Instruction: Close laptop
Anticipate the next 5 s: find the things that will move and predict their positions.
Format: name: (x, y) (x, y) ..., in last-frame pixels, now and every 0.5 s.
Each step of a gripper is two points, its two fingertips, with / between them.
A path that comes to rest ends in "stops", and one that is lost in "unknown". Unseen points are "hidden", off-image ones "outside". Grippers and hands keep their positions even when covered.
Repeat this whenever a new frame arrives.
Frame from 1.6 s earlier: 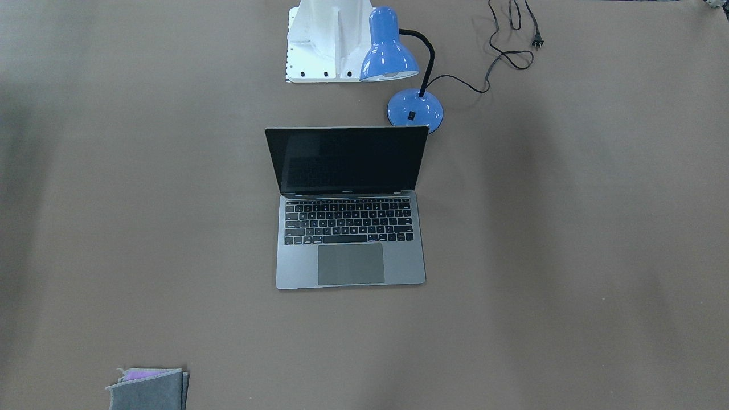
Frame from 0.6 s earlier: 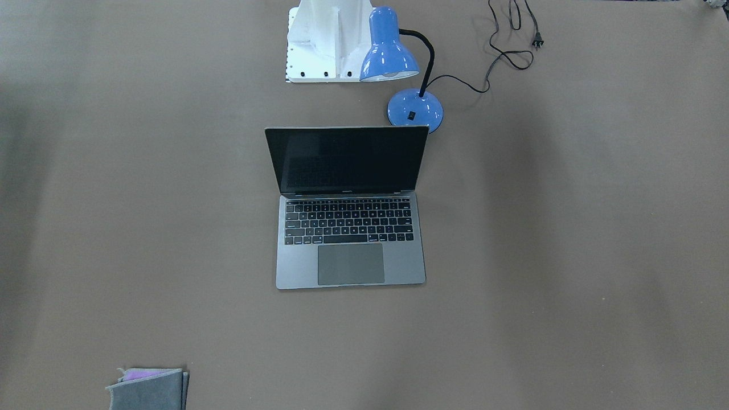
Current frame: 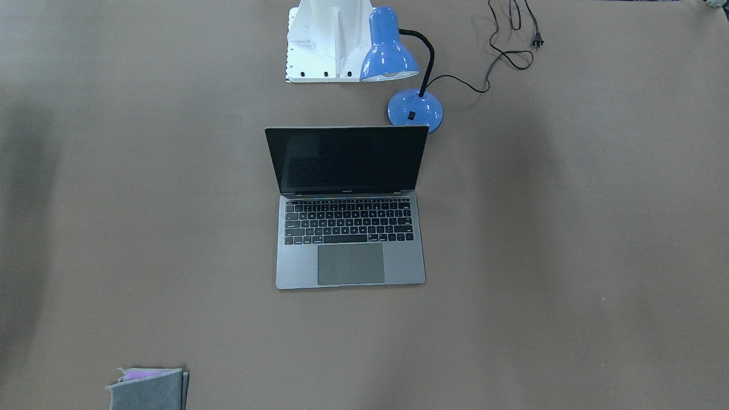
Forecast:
robot's left gripper: outside outside (711, 199)/(677, 200) (603, 195)/(570, 195) (535, 177)/(507, 175) (488, 154)/(488, 154) (446, 135)/(446, 135) (428, 126)/(428, 126) (412, 119)/(412, 119) (400, 117)/(400, 117) (390, 121)/(390, 121)
robot's right gripper: outside outside (53, 219)/(13, 223) (161, 163)/(127, 168) (219, 135)/(199, 139) (229, 110)/(229, 110) (245, 100)/(245, 100) (256, 100)/(256, 100) (268, 102)/(268, 102) (293, 119)/(293, 119) (302, 133)/(302, 133)

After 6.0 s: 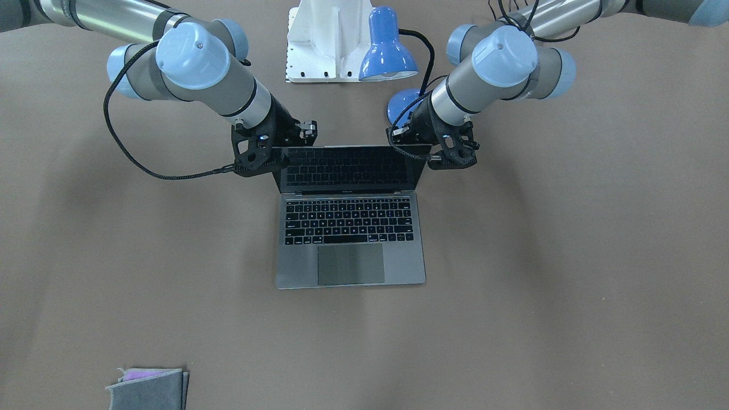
silver laptop: (350, 216) (350, 233) (351, 240) stops
robot's left gripper: (393, 156)/(393, 156) (384, 171)/(384, 171) (394, 190)/(394, 190) (402, 224)/(402, 224) (398, 240)/(398, 240) (399, 243)/(399, 243) (398, 248)/(398, 248) (395, 248)/(395, 248) (412, 235)/(404, 236) (498, 221)/(457, 228) (622, 206)/(577, 211)
robot's right gripper: (310, 160)/(310, 160) (306, 186)/(306, 186) (314, 206)/(314, 206) (314, 226)/(314, 226) (315, 239)/(315, 239) (315, 259)/(315, 259) (315, 262)/(315, 262) (319, 264)/(319, 264) (306, 255)/(294, 256) (219, 244)/(173, 243) (87, 229)/(33, 229)

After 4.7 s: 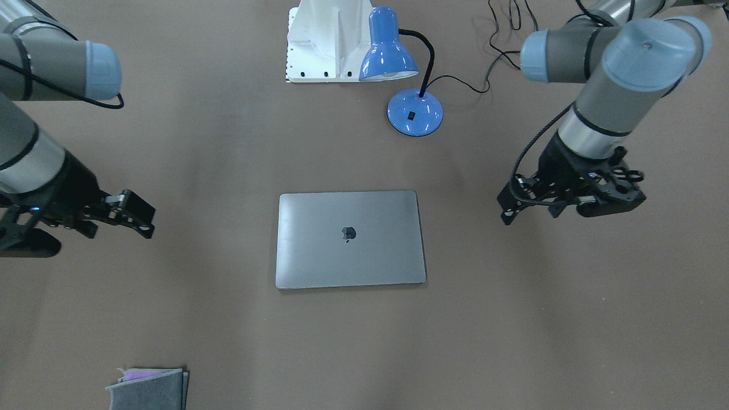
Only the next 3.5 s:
robot's left gripper: (547, 216)/(504, 222) (671, 197)/(627, 200) (722, 180)/(678, 182) outside/(706, 171) outside outside stops
robot's right gripper: (159, 237)/(107, 237) (64, 228)/(8, 229) (37, 235)/outside outside outside outside stops

